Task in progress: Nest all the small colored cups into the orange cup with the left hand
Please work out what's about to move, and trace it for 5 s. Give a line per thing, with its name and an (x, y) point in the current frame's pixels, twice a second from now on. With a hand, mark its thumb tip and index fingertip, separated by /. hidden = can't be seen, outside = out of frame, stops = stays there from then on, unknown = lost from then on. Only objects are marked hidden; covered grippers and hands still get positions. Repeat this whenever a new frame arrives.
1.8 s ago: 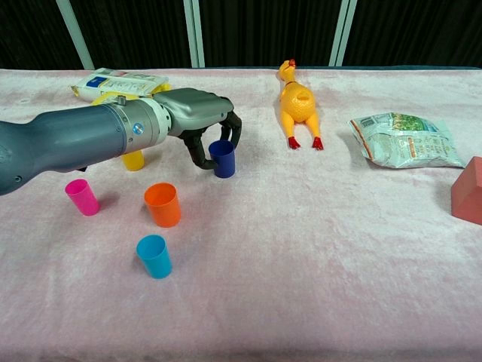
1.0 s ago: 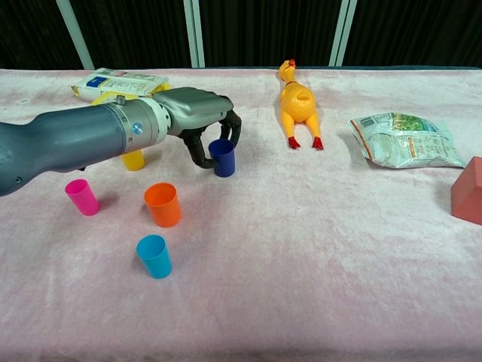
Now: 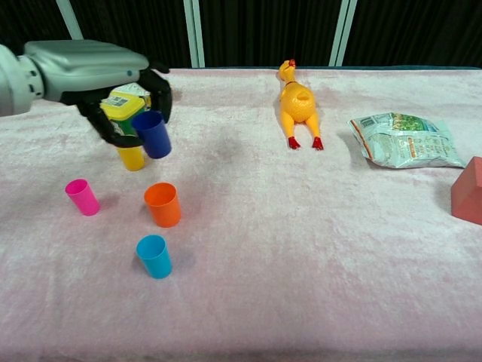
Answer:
dark blue cup: (152, 134) (142, 160) (150, 173) (161, 184) (164, 202) stops
yellow cup: (130, 153) (130, 153) (130, 153) (130, 153) (130, 153) (130, 153) (130, 153) (130, 153) (131, 152) (143, 137) (157, 152)
left robot hand: (141, 142)/(166, 121) (131, 168)/(157, 147) (138, 181)/(164, 161) (150, 194)/(176, 175) (142, 192)/(191, 148) (133, 165)/(163, 131) (124, 146)/(142, 121) (122, 157)/(144, 133) (124, 153)/(141, 136) (137, 138)/(152, 121) (148, 153)/(169, 134)

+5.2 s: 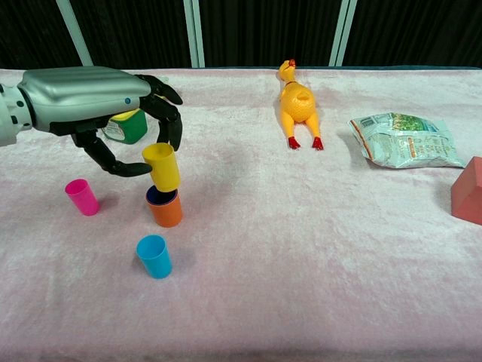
yellow cup: (162, 167) (161, 175) (163, 188) (165, 202) stops
light blue cup: (154, 256) (154, 256) (154, 256) (154, 256) (154, 256) (154, 256) (154, 256) (158, 256) (164, 240) (170, 189) (163, 170)
left robot hand: (151, 168)/(175, 149) (151, 176)/(175, 158) (148, 185)/(181, 158) (140, 201)/(189, 157) (131, 227)/(187, 180) (126, 264)/(185, 220) (130, 269)/(176, 238) (142, 261)/(173, 243) (151, 244)/(177, 227) (157, 194)/(183, 174) (151, 172)/(174, 155)

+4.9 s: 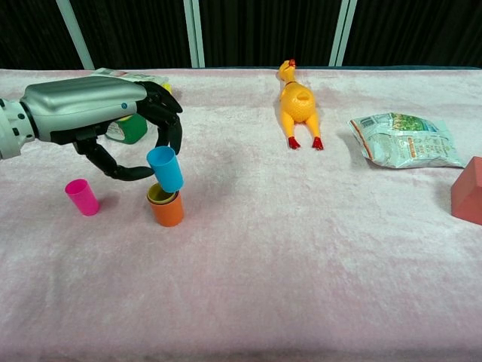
light blue cup: (165, 169) (156, 174) (161, 189) (165, 198) (165, 198) (165, 198) (165, 198) (165, 198) (165, 198) (160, 198) (166, 199)
pink cup: (82, 197) (82, 197) (82, 197) (82, 197) (82, 197) (82, 197) (78, 189) (99, 162) (142, 167) (146, 178) (166, 197)
left robot hand: (153, 171)/(175, 154) (144, 176)/(166, 159) (137, 192)/(175, 158) (111, 188)/(159, 139) (61, 192)/(101, 151) (70, 204)/(100, 177) (73, 194)/(89, 177) (93, 165)/(107, 148) (136, 171)/(151, 154) (142, 183)/(157, 166) (105, 181)/(166, 100)

